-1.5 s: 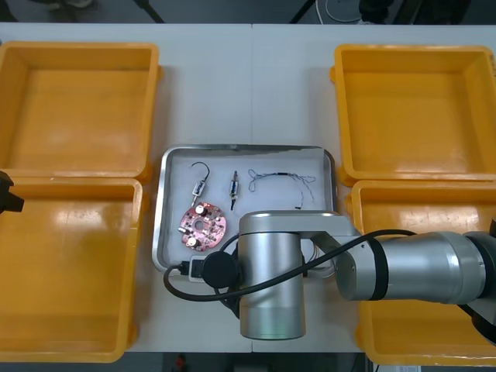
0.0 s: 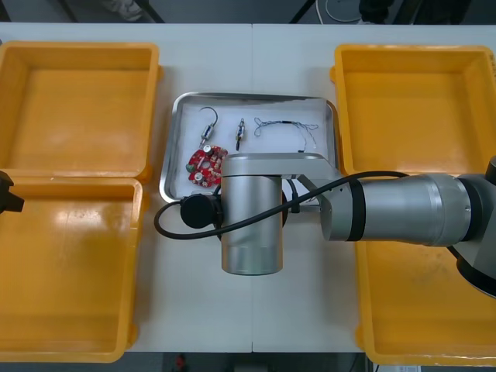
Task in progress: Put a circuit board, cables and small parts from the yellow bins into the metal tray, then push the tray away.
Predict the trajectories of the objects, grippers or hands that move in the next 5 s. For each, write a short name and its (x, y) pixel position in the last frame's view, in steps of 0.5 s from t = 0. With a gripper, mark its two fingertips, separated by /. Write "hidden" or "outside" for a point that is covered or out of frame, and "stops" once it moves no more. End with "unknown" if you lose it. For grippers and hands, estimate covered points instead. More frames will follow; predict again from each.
metal tray: (250, 151) (245, 132) (242, 113) (245, 91) (247, 77) stops
round red circuit board: (208, 166) (203, 147) (201, 127) (205, 106) (208, 92) stops
small metal part with curved wire: (208, 128) (203, 111) (199, 94) (204, 74) (206, 60) stops
small straight metal part: (240, 134) (234, 116) (230, 98) (233, 78) (235, 64) stops
thin blue cable: (286, 131) (279, 113) (274, 94) (276, 75) (277, 59) stops
multicoloured cable: (282, 182) (277, 159) (273, 136) (276, 114) (277, 98) stops
robot's right gripper: (253, 210)/(254, 203) (244, 188)/(244, 182) (247, 160)/(247, 155) (248, 135)/(248, 130) (252, 123)/(252, 118) (255, 130)/(256, 106) (248, 143)/(255, 117) (270, 164)/(287, 139) (346, 163)/(373, 149) (435, 187)/(465, 186) (471, 220)/outside

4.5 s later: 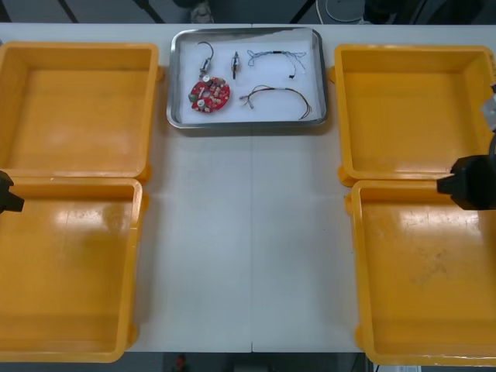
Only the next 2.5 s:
robot's right gripper: (435, 187)/(465, 186) (471, 220)/outside (469, 227)/outside (463, 231)/(494, 235) stops

